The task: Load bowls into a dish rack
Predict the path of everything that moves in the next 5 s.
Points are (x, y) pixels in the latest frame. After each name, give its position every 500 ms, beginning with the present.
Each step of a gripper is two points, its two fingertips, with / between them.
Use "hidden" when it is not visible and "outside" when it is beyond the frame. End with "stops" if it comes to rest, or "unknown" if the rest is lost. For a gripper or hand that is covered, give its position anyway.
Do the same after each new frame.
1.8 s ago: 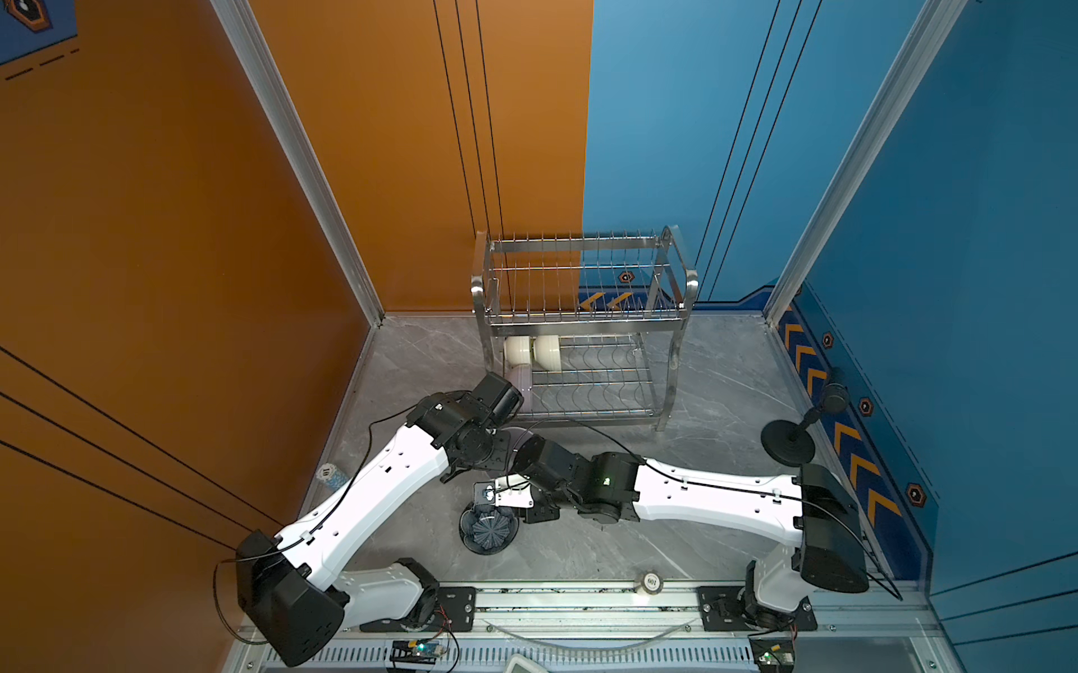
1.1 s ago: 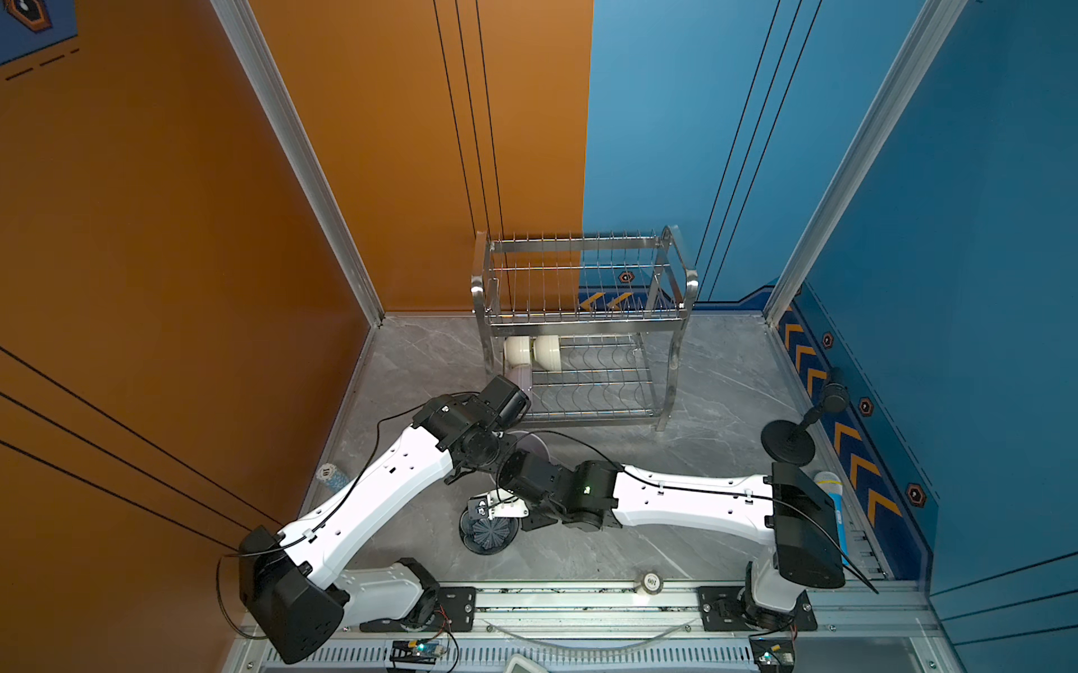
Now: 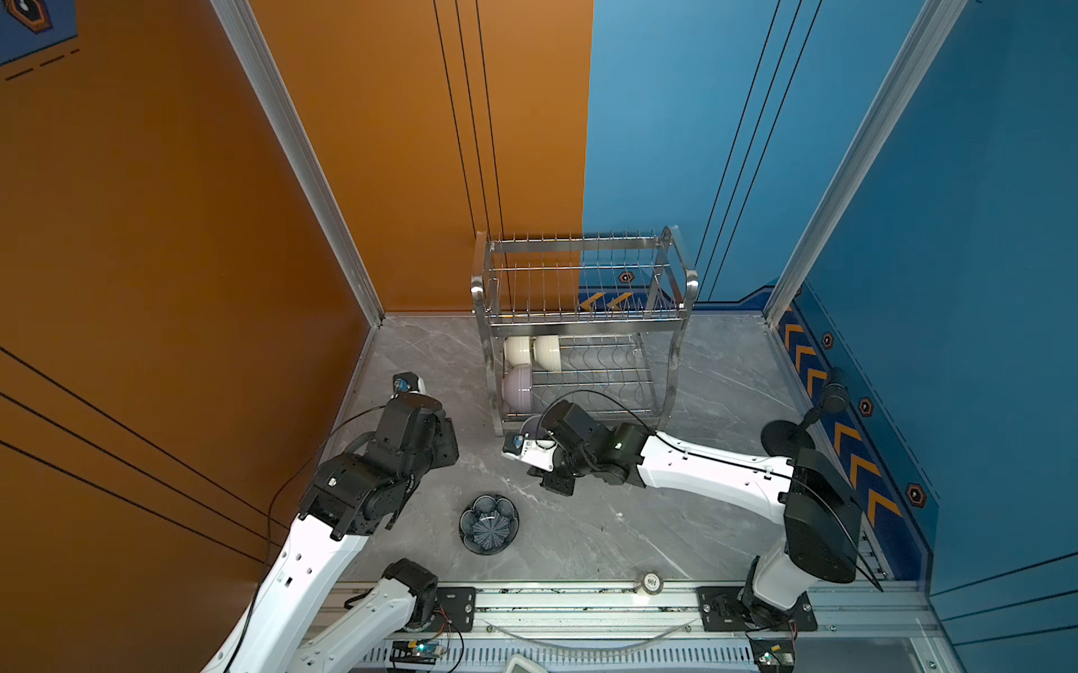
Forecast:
lilac bowl: (537, 436) (541, 417) (546, 397) (547, 393) stops
robot's right gripper: (530, 472)/(531, 467) (531, 435)/(533, 432) (537, 404)/(539, 403) (542, 391)/(543, 391) (541, 385)/(542, 385) (537, 383)/(538, 383) (538, 380)/(539, 381) (543, 376)/(544, 377) (544, 377)/(545, 378) (544, 382)/(548, 384) (552, 383)/(560, 384)

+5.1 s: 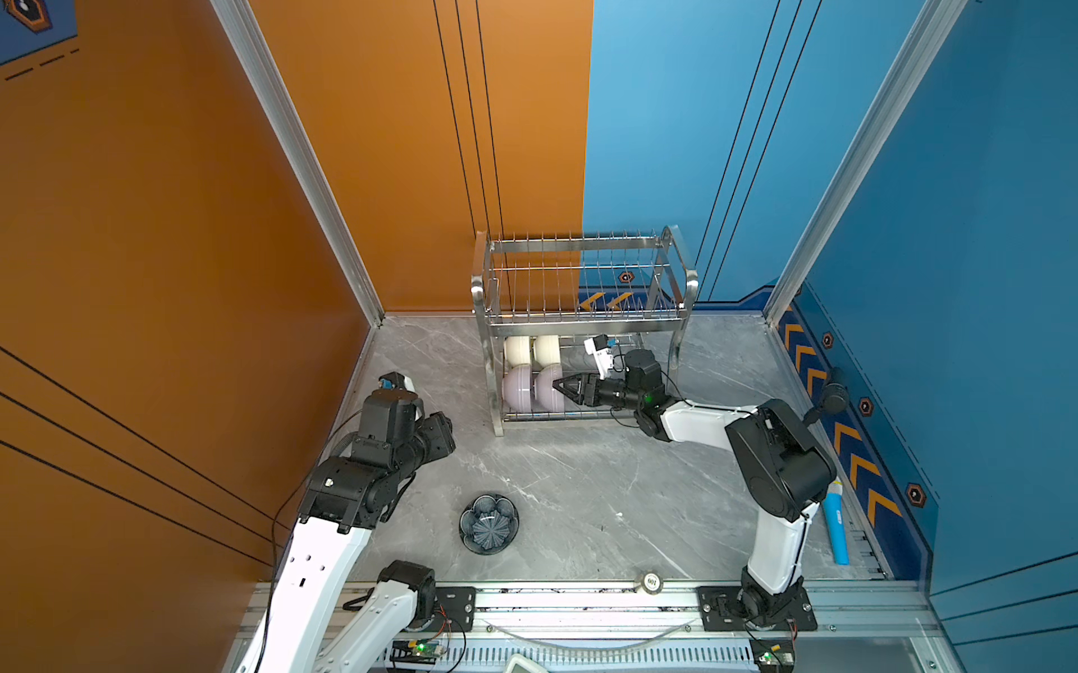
dark flower-patterned bowl: (488, 523) (488, 523) (488, 523) (488, 523) (488, 523) (488, 523) (488, 523) (488, 523) (495, 509) (506, 484) (524, 449)
robot's right gripper: (554, 384)/(563, 383) (562, 400)/(573, 394) (550, 445)/(561, 429) (518, 507)/(523, 482) (506, 546)/(505, 519) (497, 566)/(493, 539) (494, 562)/(492, 544) (492, 550)/(491, 546) (495, 544)/(495, 540) (501, 507)/(502, 504) (522, 460)/(522, 458)

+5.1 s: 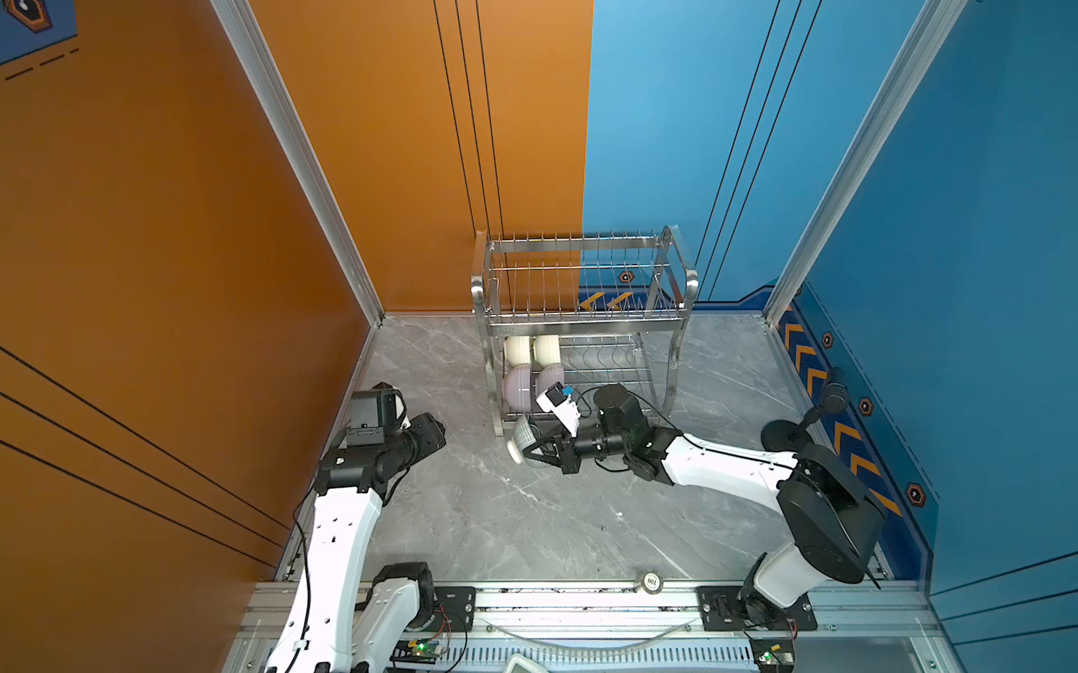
dark flower-patterned bowl: (527, 441) (554, 404) (575, 390) (587, 385) (588, 387) (584, 386) stops
robot's right gripper: (525, 452)/(526, 451) (553, 412)/(553, 411) (575, 390)/(576, 390) (586, 384)/(586, 384) stops

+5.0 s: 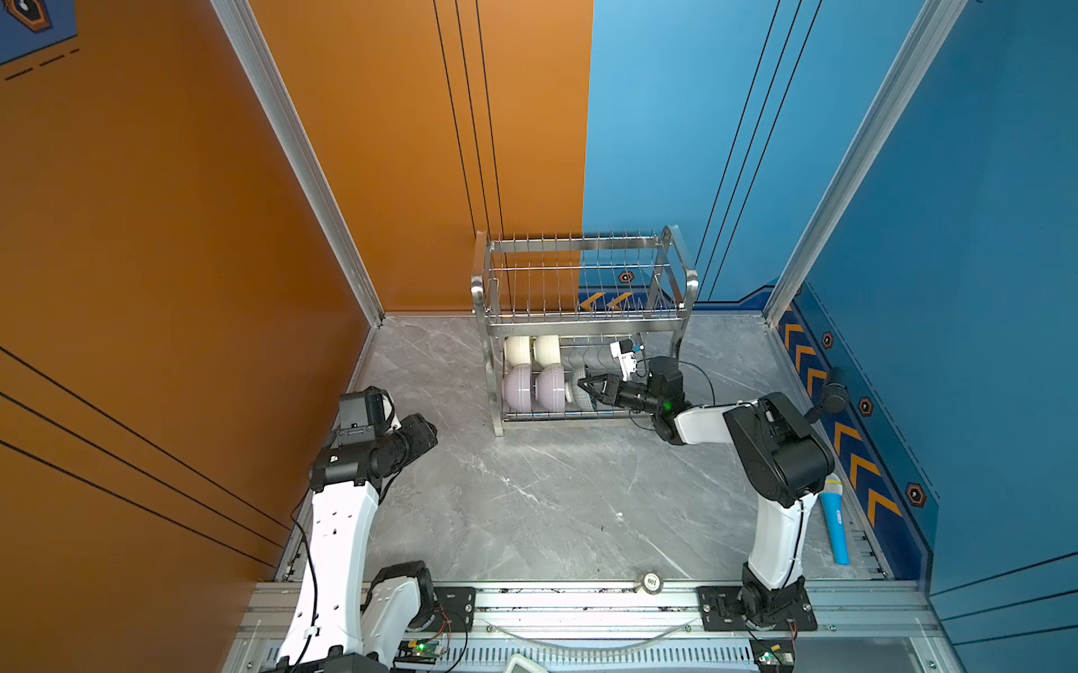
robot's left gripper: (413, 444)/(434, 429) (412, 444)/(434, 429) (412, 446)/(433, 431) (410, 446)/(431, 431) (397, 436)/(417, 419) (383, 424)/(404, 409) (391, 413)/(421, 402) (416, 411)/(456, 406) stops
robot's right gripper: (579, 382)/(581, 383) (581, 382)/(586, 383) (592, 380)/(599, 381) (613, 400)/(624, 397) (691, 407)/(715, 406) (743, 414)/(769, 424) (734, 415)/(759, 425) (724, 410)/(749, 418) (713, 400)/(738, 405) (699, 403)/(741, 408) (700, 400)/(741, 405)

